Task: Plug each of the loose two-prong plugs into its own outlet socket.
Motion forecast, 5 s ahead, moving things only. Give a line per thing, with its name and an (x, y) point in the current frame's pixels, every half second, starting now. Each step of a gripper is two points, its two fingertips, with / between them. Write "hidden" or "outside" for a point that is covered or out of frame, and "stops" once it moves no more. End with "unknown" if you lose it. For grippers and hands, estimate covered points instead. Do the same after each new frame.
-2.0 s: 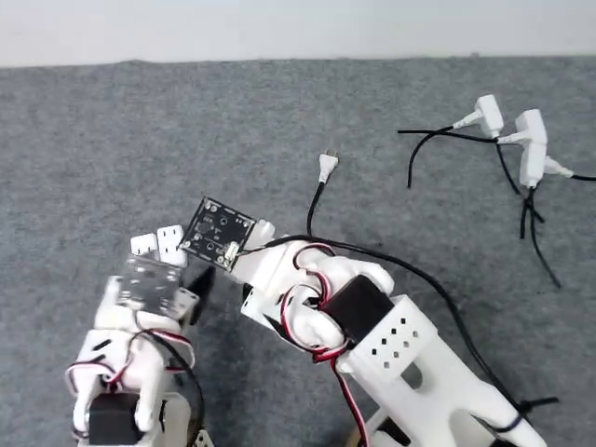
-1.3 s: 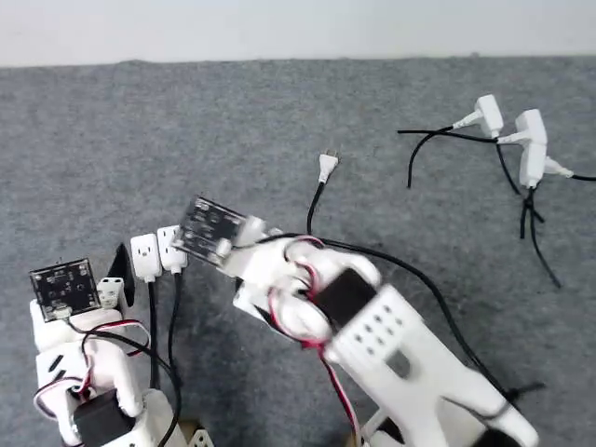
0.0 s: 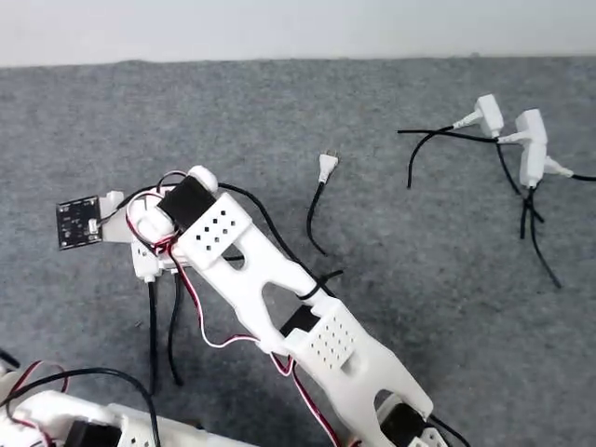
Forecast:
white two-prong plug with black cord: (216, 254) hidden hidden (251, 304) (219, 337) (225, 347) (225, 347) (225, 347) hidden hidden hidden
left gripper: outside (37, 272)/(98, 244) (79, 268)/(142, 261) (30, 289)/(86, 268) (0, 339)/(0, 303) (0, 321)/(50, 295) (6, 324)/(55, 299) (0, 333)/(38, 305) outside outside (47, 294)/(88, 294)
right gripper: (166, 255)/(165, 244) (161, 251)/(162, 238) (171, 285)/(172, 272) (173, 300)/(174, 276) (168, 281)/(170, 255) (188, 289)/(191, 263) (196, 341)/(200, 316) (189, 348)/(193, 325) (186, 351)/(189, 333) (182, 345)/(184, 333) (196, 336)/(199, 324)

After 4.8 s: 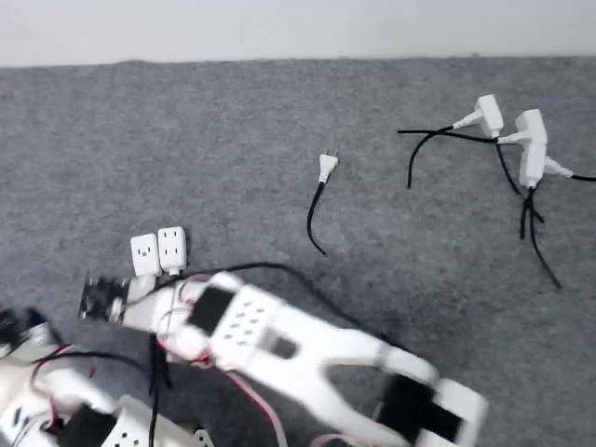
left gripper: (0, 321)/(30, 308) (118, 253)/(175, 272) (100, 242)/(167, 267) (121, 244)/(188, 277) (155, 249)/(212, 278) (132, 253)/(190, 258) (72, 261)/(131, 239) (26, 286)/(62, 253) (0, 321)/(0, 285) (16, 285)/(43, 256) (33, 250)/(86, 228)
right gripper: (181, 341)/(183, 329) (219, 329)/(223, 317) (224, 319)/(229, 307) (229, 312)/(234, 299) (236, 317)/(242, 305) (239, 319)/(246, 308) (230, 307)/(237, 295) (202, 273)/(211, 264) (166, 232)/(177, 226) (160, 239)/(170, 232) (154, 247)/(164, 238)

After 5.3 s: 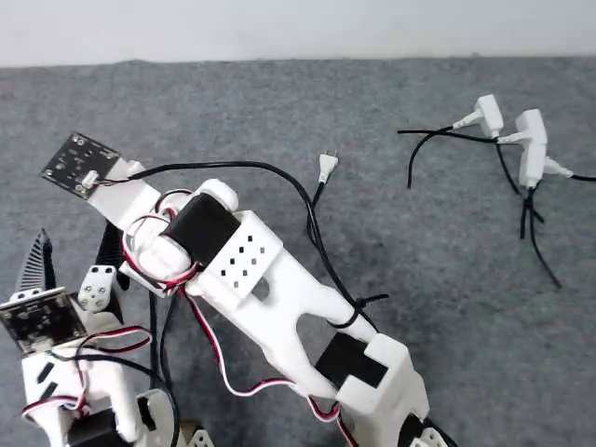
left gripper: (43, 228)/(112, 210) (58, 231)/(123, 217) (76, 234)/(136, 225) (96, 234)/(155, 235) (86, 240)/(144, 237) (57, 249)/(114, 233) (27, 257)/(84, 230) (15, 261)/(72, 229) stops
right gripper: (150, 251)/(160, 242) (155, 248)/(166, 238) (162, 243)/(173, 234) (151, 252)/(167, 236) (159, 262)/(177, 245) (177, 274)/(197, 258) (196, 286)/(217, 271) (225, 294)/(247, 283) (259, 300)/(284, 296) (261, 311)/(282, 308) (265, 311)/(278, 310)

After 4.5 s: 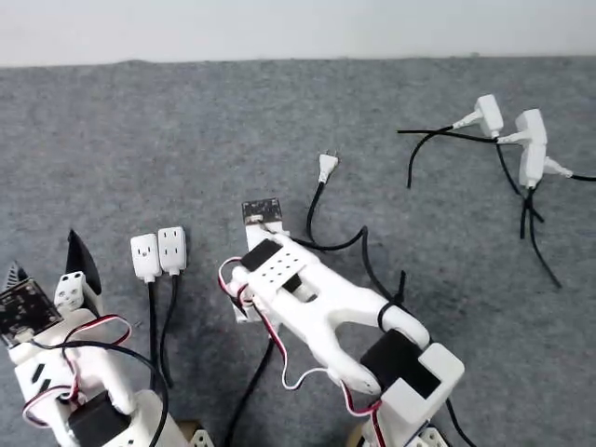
white two-prong plug with black cord: (256, 371) (259, 370) (270, 367) (298, 348) (326, 322) (317, 326) (309, 335) (312, 337) hidden hidden hidden
left gripper: (15, 261)/(72, 229) (16, 261)/(73, 230) (40, 257)/(96, 228) (89, 249)/(146, 230) (162, 249)/(217, 264) (184, 250)/(240, 277) (194, 249)/(250, 280) (197, 252)/(253, 281) (192, 256)/(249, 283) (189, 253)/(247, 280) (187, 252)/(245, 279)
right gripper: (261, 311)/(282, 308) (265, 311)/(278, 310) (270, 308)/(282, 305) (289, 291)/(300, 286) (296, 274)/(308, 266) (276, 283)/(286, 274) (262, 291)/(271, 281) (261, 291)/(270, 281) (256, 296)/(265, 285) stops

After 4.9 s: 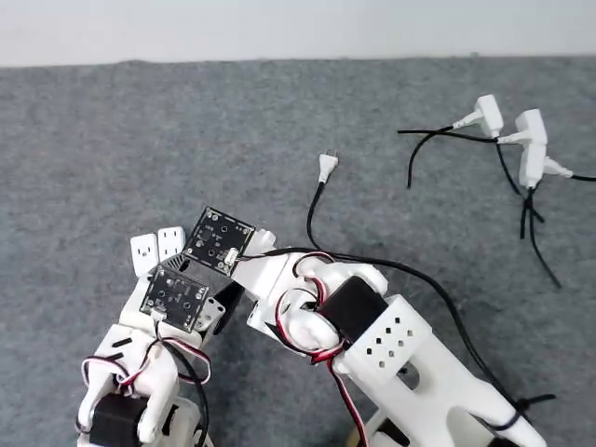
white two-prong plug with black cord: hidden hidden hidden hidden hidden (301, 406) (302, 407) (302, 409) (310, 402) (329, 384) (343, 371)
left gripper: (186, 251)/(245, 278) (190, 252)/(248, 280) (190, 253)/(248, 280) (172, 249)/(229, 268) (153, 245)/(211, 256) (135, 241)/(193, 244) (135, 241)/(192, 244) (134, 241)/(192, 244) (139, 241)/(196, 246) (150, 242)/(207, 250) (165, 243)/(221, 258)
right gripper: (254, 298)/(264, 288) (259, 301)/(268, 291) (256, 305)/(271, 289) (264, 315)/(280, 298) (272, 325)/(289, 308) (279, 335)/(298, 318) (282, 352)/(299, 338) (285, 370)/(300, 358) (288, 369)/(301, 359) (289, 341)/(300, 331) (281, 320)/(290, 310)

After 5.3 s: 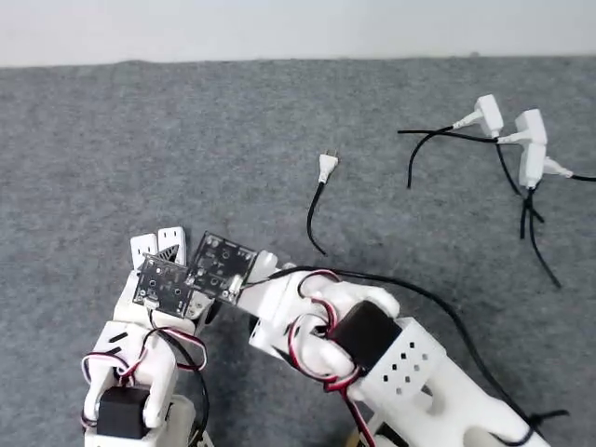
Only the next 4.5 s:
white two-prong plug with black cord: hidden (332, 374) (332, 374) (334, 374) (338, 376) (343, 379) hidden hidden (310, 345) hidden
left gripper: (179, 245)/(233, 268) (165, 246)/(220, 262) (157, 246)/(213, 258) (154, 245)/(210, 256) (153, 245)/(209, 255) (153, 245)/(209, 255) (153, 245)/(209, 255) (156, 243)/(212, 260) (167, 244)/(221, 267) (170, 245)/(223, 270)
right gripper: (259, 320)/(266, 309) (274, 335)/(281, 324) (282, 343)/(290, 333) (286, 347)/(294, 337) (290, 349)/(299, 339) (290, 343)/(299, 333) (274, 308)/(283, 298) (251, 307)/(259, 296) (244, 311)/(252, 300) (244, 312)/(251, 301)

